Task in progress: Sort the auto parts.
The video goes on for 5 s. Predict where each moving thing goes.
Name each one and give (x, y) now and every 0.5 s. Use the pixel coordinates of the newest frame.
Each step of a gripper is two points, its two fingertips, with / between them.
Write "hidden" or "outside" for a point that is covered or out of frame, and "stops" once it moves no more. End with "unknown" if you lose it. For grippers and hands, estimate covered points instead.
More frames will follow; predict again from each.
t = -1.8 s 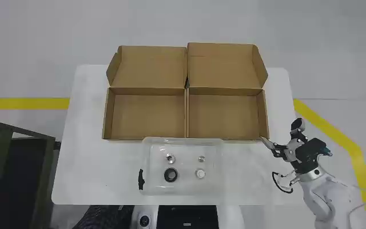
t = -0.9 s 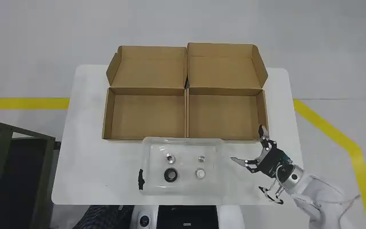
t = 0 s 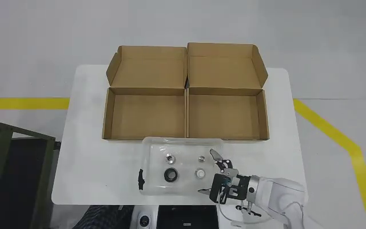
small white bottle: (200, 173) (200, 173) (200, 172) (199, 170) (204, 161) (222, 136) (230, 124) (226, 113) (213, 107) (205, 104) (202, 104)
robot's right gripper: (199, 193)/(209, 151) (197, 189)/(206, 152) (195, 181)/(200, 160) (193, 178)/(196, 166) (199, 167)/(204, 154) (219, 140)/(222, 128) (232, 122)/(236, 113) (221, 115)/(229, 108) (207, 106)/(216, 99) (198, 103)/(206, 97) (194, 101)/(202, 95)

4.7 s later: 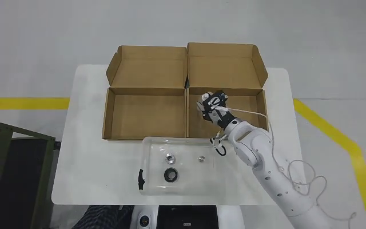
robot's right gripper: (197, 102)/(205, 96) (194, 101)/(202, 96) (191, 105)/(205, 94) (186, 119)/(213, 92) (185, 164)/(202, 124) (192, 182)/(203, 141) (194, 181)/(203, 142) (195, 181)/(204, 144) (196, 175)/(203, 147) (197, 165)/(201, 150) (194, 163)/(195, 157)

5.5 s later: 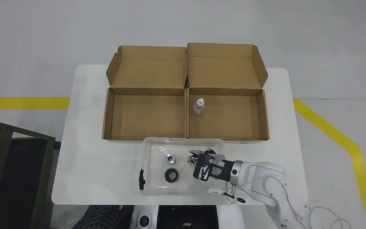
small brass and silver part: (193, 159) (197, 147) (202, 135) (209, 124) (218, 114) hidden hidden hidden hidden (213, 125) (213, 125)
robot's right gripper: (188, 160)/(190, 154) (194, 149)/(197, 143) (198, 136)/(199, 130) (208, 120)/(211, 115) (215, 109)/(219, 105) (210, 110)/(213, 107) (208, 110)/(212, 107) (201, 122)/(224, 99) (199, 129)/(225, 100) (191, 156)/(213, 120) (182, 172)/(199, 133)

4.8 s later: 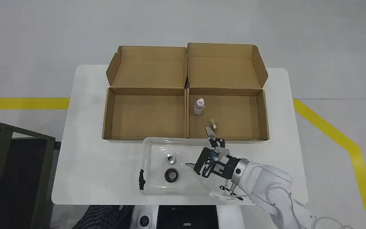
robot's right gripper: (186, 166)/(205, 128) (178, 177)/(191, 139) (175, 187)/(184, 146) (174, 187)/(184, 146) (175, 191)/(182, 150) (178, 190)/(183, 152) (179, 190)/(182, 157) (174, 188)/(174, 165) (168, 188)/(168, 167) (164, 187)/(163, 170) (165, 185)/(165, 167)

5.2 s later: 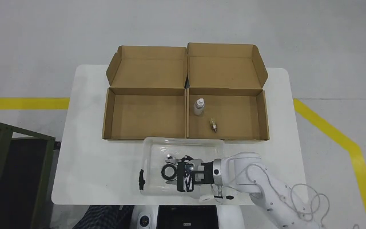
black cylindrical bushing: (169, 172) (177, 153) (179, 146) (175, 132) (171, 120) stops
robot's right gripper: (167, 182)/(167, 162) (173, 164)/(175, 145) (175, 156)/(178, 137) (171, 142)/(176, 125) (165, 127)/(173, 112) (167, 124)/(174, 111) (166, 126)/(173, 113) (166, 127)/(174, 111) (160, 134)/(169, 112) (161, 168)/(168, 137) (164, 176)/(169, 145)

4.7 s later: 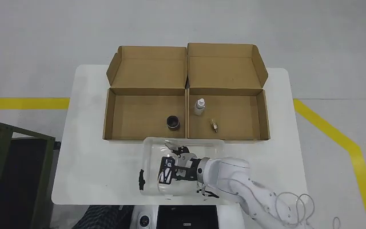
silver metal sleeve: hidden (170, 159) (170, 159) (170, 159) (170, 159) (175, 157) (178, 155) (181, 152) (183, 150) (174, 131) (168, 112)
robot's right gripper: (162, 175)/(169, 143) (164, 175)/(169, 146) (166, 171)/(171, 147) (166, 166)/(169, 151) (163, 167)/(164, 156) (168, 163)/(170, 151) (178, 157)/(181, 145) (179, 156)/(182, 144) (178, 154)/(181, 142) (164, 135)/(168, 124) (162, 115)/(166, 106)

